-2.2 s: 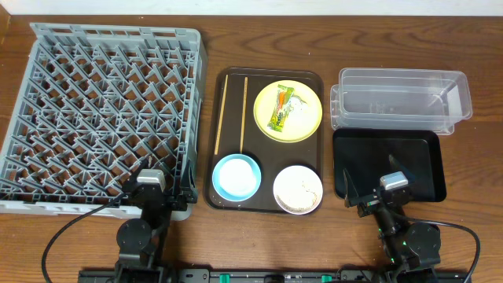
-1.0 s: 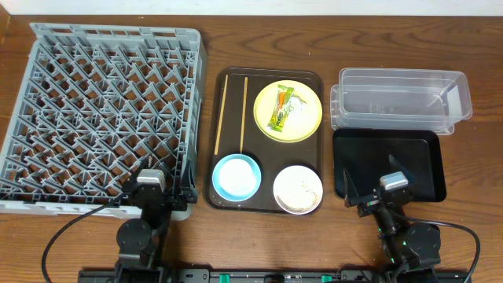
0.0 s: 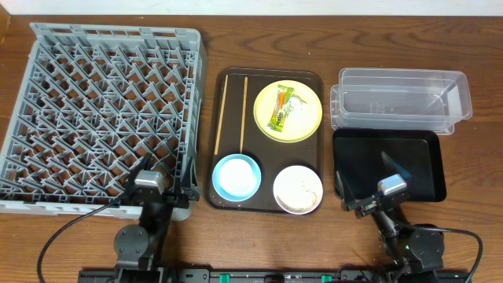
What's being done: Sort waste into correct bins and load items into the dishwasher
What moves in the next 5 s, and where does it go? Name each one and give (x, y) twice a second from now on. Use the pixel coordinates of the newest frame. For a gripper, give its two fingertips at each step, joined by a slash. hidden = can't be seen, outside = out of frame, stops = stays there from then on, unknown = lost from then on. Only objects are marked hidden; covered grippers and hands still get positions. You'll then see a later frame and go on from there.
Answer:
green and orange snack wrapper: (281, 108) (281, 108) (281, 108) (281, 108) hidden (317, 53) hidden (380, 105) hidden (367, 103) (367, 103)
left gripper: (149, 153)/(192, 156) (152, 140)/(189, 147) (202, 126)/(204, 153) (205, 127)/(206, 154) stops
right gripper: (337, 171)/(383, 153) (338, 162)/(375, 139) (319, 133)/(315, 118) (277, 128)/(274, 111) (285, 111)/(284, 97) (307, 87)/(309, 76) (360, 104)/(359, 94) (343, 104)/(342, 94) (292, 114)/(288, 96) (312, 112)/(309, 97) (353, 100)/(355, 87)

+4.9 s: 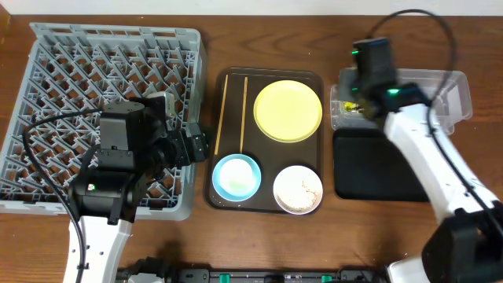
pale pink bowl: (298, 189) (298, 189) (298, 189) (298, 189) (299, 185) (314, 169) (340, 152) (349, 153) stops
rice and food scraps: (299, 192) (299, 192) (299, 192) (299, 191) (299, 188) (316, 174) (345, 160) (358, 169) (357, 171) stops
right gripper: (353, 101)/(351, 92) (342, 112)/(348, 89) (295, 163)/(292, 141) (266, 203)/(259, 187) (275, 200)/(279, 191) (296, 178)/(299, 172) (333, 153)/(327, 146) (351, 152)/(347, 147) stops

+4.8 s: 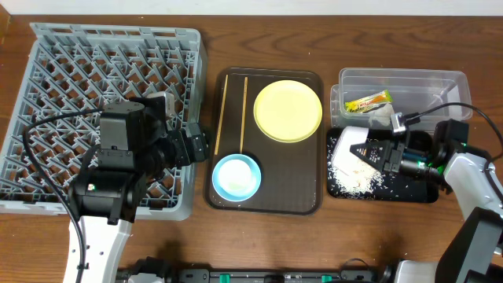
pale pink bowl: (350, 149) (350, 153) (326, 143) (308, 147) (300, 164) (296, 171) stops
white cup: (237, 176) (237, 176) (237, 176) (237, 176) (237, 176) (237, 176) (237, 176) (239, 175) (251, 167) (262, 159) (272, 154)
left gripper: (206, 127)/(206, 154) (206, 127)/(206, 154) (206, 127)/(206, 154) (206, 127)/(206, 154) (206, 127)/(206, 154) (213, 138)/(213, 164) (199, 142)/(204, 168) (188, 145)/(195, 171) (211, 143)/(218, 169) (234, 141)/(240, 167) (254, 140)/(259, 166)
right gripper: (353, 154)/(349, 149) (353, 156)/(349, 151) (324, 153)/(319, 145) (304, 154)/(299, 143) (296, 160)/(292, 144) (299, 159)/(291, 143) (283, 168)/(271, 152) (254, 176)/(247, 157) (269, 165)/(263, 146) (285, 155)/(280, 135) (297, 147)/(292, 127)

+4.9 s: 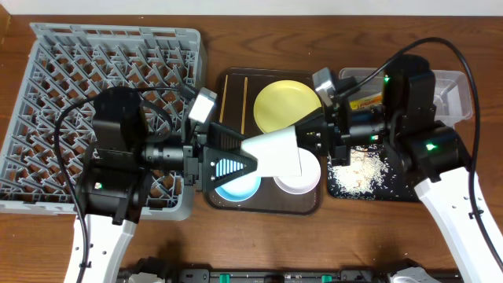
white cup: (272, 153) (271, 156) (270, 148) (224, 134) hidden hidden (91, 181) (92, 184) stops
left gripper: (253, 140)/(258, 165) (258, 142)/(266, 168) (259, 139)/(270, 158) (215, 126)/(227, 141) (169, 128)/(177, 150) (113, 149)/(121, 168) (98, 157)/(98, 182) (128, 144)/(133, 169) (179, 142)/(184, 167) (237, 156)/(236, 182) (272, 159)/(268, 183)
right gripper: (297, 147)/(293, 127) (297, 149)/(290, 129) (297, 143)/(290, 120) (320, 137)/(315, 119) (333, 144)/(326, 128) (327, 148)/(318, 135) (326, 150)/(317, 139) (325, 147)/(315, 136) (315, 150)/(304, 137) (305, 156)/(295, 139) (318, 150)/(313, 129)

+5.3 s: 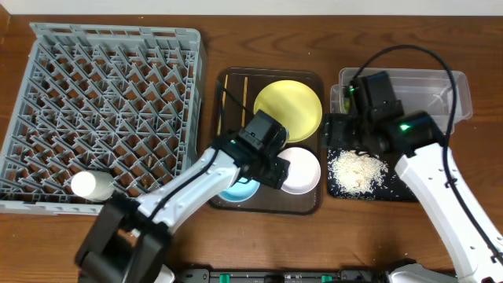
pale pink bowl: (296, 171) (296, 171) (239, 144) (181, 117) (137, 97) (144, 104) (161, 116) (170, 131) (171, 136) stops
light blue bowl: (237, 178) (227, 182) (227, 182) (227, 182) (227, 182) (227, 182) (227, 182) (227, 182) (227, 182) (264, 178) (266, 180)
left gripper: (287, 162)/(280, 185) (289, 164)/(284, 178) (232, 137)/(227, 150) (175, 111)/(170, 123) (130, 90)/(125, 100) (134, 93)/(129, 99) (145, 109)/(140, 116) (253, 106)/(248, 134) (242, 164)/(231, 184) (256, 165)/(252, 181) (254, 168)/(252, 180)

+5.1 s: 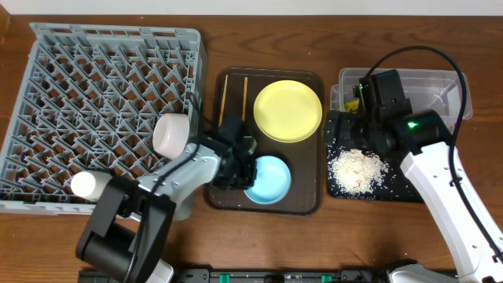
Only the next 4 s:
light blue bowl: (266, 180) (197, 140) (137, 111) (117, 119) (117, 122) hidden (148, 138) stops
left gripper: (254, 169)/(251, 180) (189, 133)/(185, 144) (130, 106)/(124, 115) (104, 115)/(99, 121) (105, 122)/(99, 128) (133, 103)/(133, 121) (209, 99)/(210, 125) (250, 110)/(255, 133) (263, 117)/(269, 134)

